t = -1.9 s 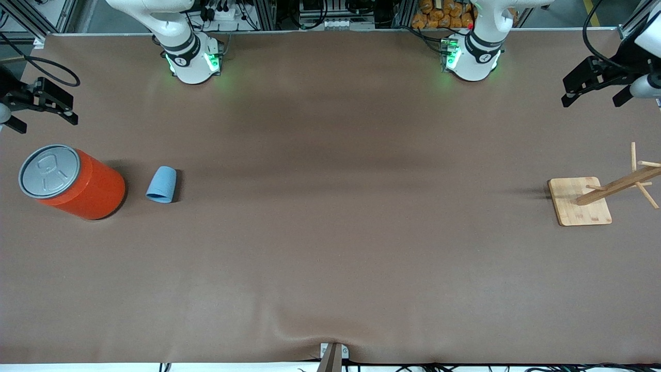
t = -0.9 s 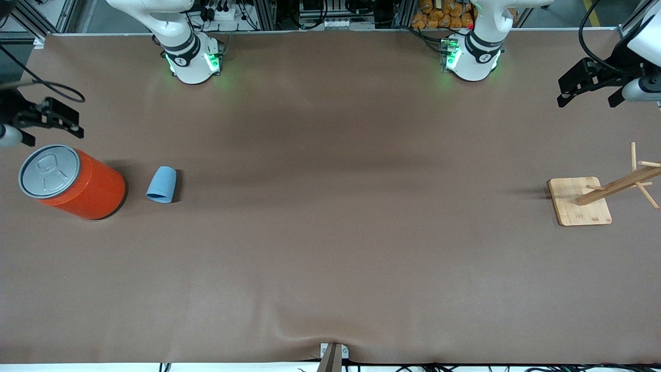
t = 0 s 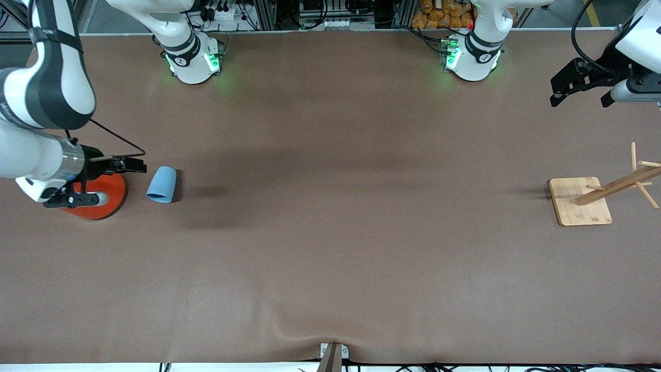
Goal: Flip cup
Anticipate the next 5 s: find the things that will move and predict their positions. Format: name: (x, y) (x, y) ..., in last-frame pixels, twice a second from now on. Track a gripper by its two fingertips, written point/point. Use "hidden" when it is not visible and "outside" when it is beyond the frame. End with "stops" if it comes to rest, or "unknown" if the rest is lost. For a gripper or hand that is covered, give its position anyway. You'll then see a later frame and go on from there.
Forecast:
blue cup: (162, 185) (162, 185) (162, 185) (162, 185) (162, 185) (160, 187) (202, 193) (284, 188) (340, 180) (350, 174) (357, 170)
robot's right gripper: (112, 171)/(143, 168) (137, 172)/(164, 173) (147, 172)/(173, 174) (144, 179)/(169, 181) (149, 183)/(173, 185) (149, 187)/(169, 185) (185, 197)/(209, 188) (274, 183)/(295, 166) (338, 188)/(348, 168) (355, 180)/(360, 161) (355, 179)/(358, 161)

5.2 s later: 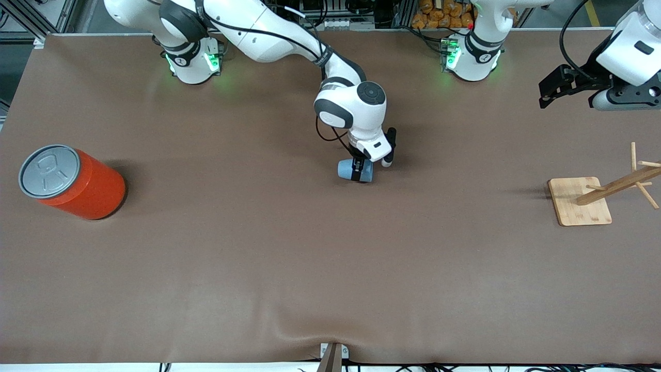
robot's left gripper: (542, 105)/(588, 104) (535, 103)/(580, 103) (518, 102)/(564, 104) (479, 112)/(522, 117) (436, 147)/(469, 153) (425, 162)/(454, 167) (407, 179)/(429, 180) (386, 174)/(401, 177) (375, 176)/(387, 181) (374, 173)/(384, 178) (372, 168)/(382, 173)
robot's right gripper: (355, 180)/(358, 161) (352, 184)/(355, 162) (352, 185)/(356, 163) (353, 184)/(356, 162) (353, 176)/(356, 153) (336, 190)/(347, 165) (230, 237)/(261, 213) (124, 232)/(167, 213) (70, 188)/(113, 185) (70, 145)/(109, 152) (54, 139)/(94, 148)

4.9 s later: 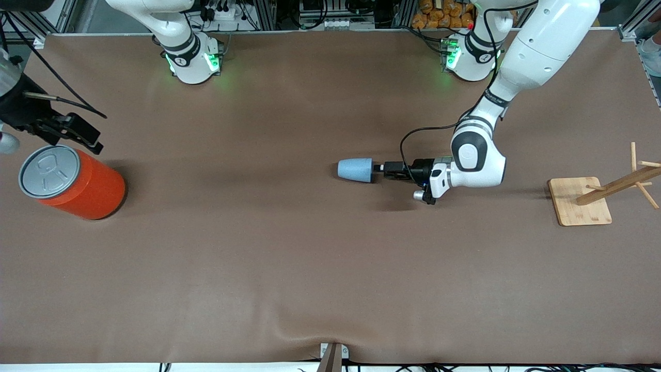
blue cup: (355, 170) (355, 170) (354, 170) (355, 176) (390, 191) (447, 208) (472, 215) (481, 217) (485, 216) stops
robot's left gripper: (373, 169)/(383, 174) (361, 165)/(369, 168) (355, 162)/(358, 164) (355, 172)/(356, 172) (388, 188)/(389, 188) (440, 203)/(442, 203) (472, 211)/(473, 211) (471, 212)/(481, 213) (479, 211)/(511, 211) (509, 186)/(548, 185) (536, 142)/(582, 142)
robot's right gripper: (58, 142)/(98, 150) (46, 135)/(87, 142) (38, 136)/(80, 139) (43, 134)/(87, 137) (43, 133)/(87, 136) (42, 132)/(86, 135) (41, 132)/(85, 135) (41, 130)/(85, 134) (42, 130)/(86, 134) (38, 130)/(82, 133) (35, 129)/(80, 133)

